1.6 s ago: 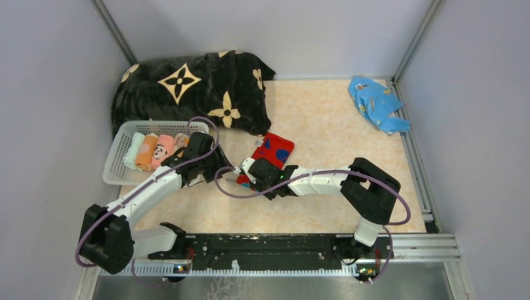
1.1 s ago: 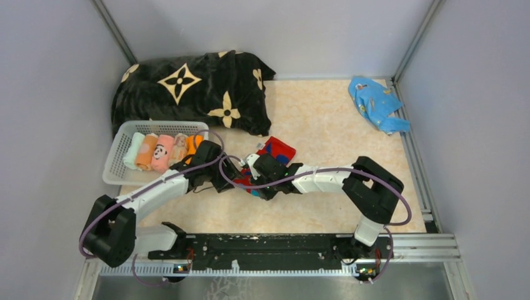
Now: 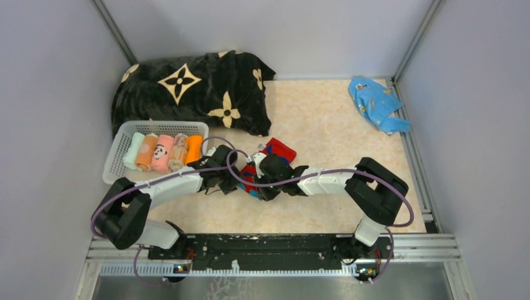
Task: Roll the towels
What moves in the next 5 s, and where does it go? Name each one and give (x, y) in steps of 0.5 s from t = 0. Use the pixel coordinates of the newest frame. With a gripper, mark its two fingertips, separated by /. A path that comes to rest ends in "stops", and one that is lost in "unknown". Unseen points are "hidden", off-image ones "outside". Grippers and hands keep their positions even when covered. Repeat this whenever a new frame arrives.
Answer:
robot's right gripper: (259, 197)/(260, 196) (260, 200)/(261, 198) (265, 201)/(266, 200) (267, 200)/(268, 200) (269, 199)/(270, 200) (270, 191)/(275, 190) (260, 198)/(266, 191) (260, 200)/(265, 193) (264, 194)/(265, 191) (262, 193)/(262, 193) (265, 189)/(265, 189)

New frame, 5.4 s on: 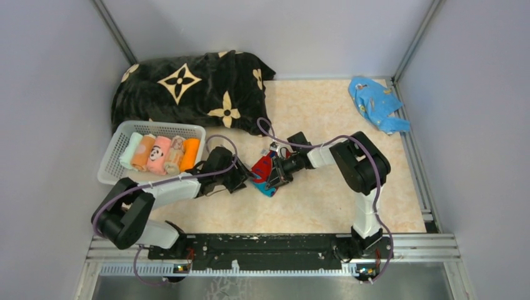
red and blue towel: (272, 169) (273, 169) (273, 169) (273, 168) (271, 170) (267, 173) (268, 173) (269, 173) (268, 173) (266, 174) (263, 175)
robot's left gripper: (246, 184)/(255, 176) (250, 180)/(255, 175) (251, 179)/(256, 174) (251, 179)/(256, 174) (242, 179)/(252, 170) (237, 176)/(248, 168) (244, 184)/(253, 177) (246, 182)/(255, 175) (247, 181)/(255, 174) (247, 181)/(256, 173) (237, 178)/(248, 169)
robot's right gripper: (266, 189)/(266, 189) (266, 180)/(272, 178) (262, 190)/(268, 183) (265, 191)/(272, 183) (266, 188)/(267, 187) (264, 193)/(265, 192) (266, 190)/(267, 190) (262, 181)/(269, 175) (265, 194)/(272, 184) (262, 193)/(266, 186) (261, 190)/(262, 188)

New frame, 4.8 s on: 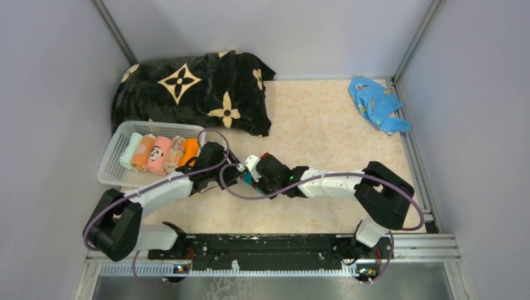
robot's left gripper: (238, 180)/(249, 171) (237, 182)/(248, 173) (244, 181)/(253, 174) (247, 179)/(255, 172) (247, 178)/(256, 172) (247, 178)/(257, 170) (238, 169)/(250, 160) (245, 182)/(255, 173) stops
robot's right gripper: (262, 191)/(264, 189) (261, 189)/(262, 189) (267, 189)/(268, 189) (268, 181)/(276, 177) (261, 196)/(270, 183) (263, 190)/(268, 182) (265, 190)/(268, 187) (265, 190)/(267, 190) (266, 185)/(274, 182) (261, 193)/(271, 181) (267, 195)/(273, 185)

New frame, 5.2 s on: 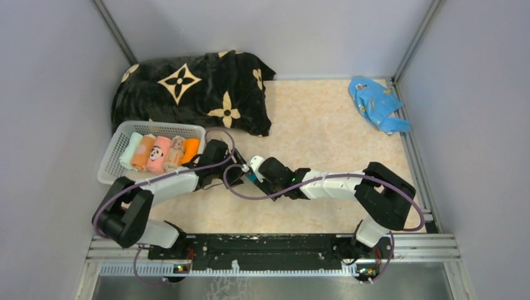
red and blue towel: (262, 181) (261, 181) (261, 181) (261, 181) (262, 181) (246, 168) (199, 149) (154, 162) (142, 174) (143, 178) (138, 182)
robot's left gripper: (244, 181)/(255, 172) (246, 185)/(257, 175) (254, 185)/(262, 175) (257, 185)/(265, 175) (263, 182)/(266, 179) (250, 172)/(254, 168) (191, 140)/(194, 135) (146, 162)/(149, 157) (136, 177)/(138, 171) (138, 182)/(142, 174) (130, 187)/(137, 174)
robot's right gripper: (267, 192)/(271, 186) (264, 193)/(267, 190) (263, 193)/(265, 192) (264, 192)/(266, 193) (265, 191)/(267, 193) (271, 180)/(280, 178) (276, 182)/(289, 178) (275, 182)/(288, 177) (277, 185)/(291, 179) stops

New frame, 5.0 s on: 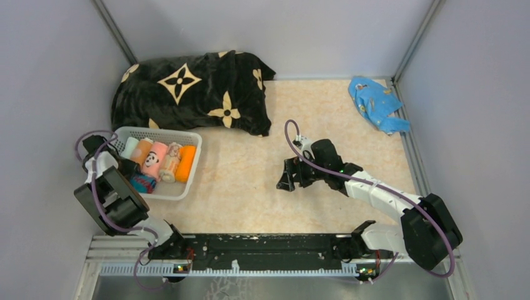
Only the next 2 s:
robot's left gripper: (131, 187)/(138, 174) (124, 188)/(131, 172) (131, 164)/(145, 145) (157, 139)/(180, 135) (138, 144)/(164, 138)
robot's right gripper: (277, 186)/(292, 180) (278, 186)/(293, 180) (300, 155)/(323, 152) (350, 138)/(381, 143) (373, 144)/(404, 152)

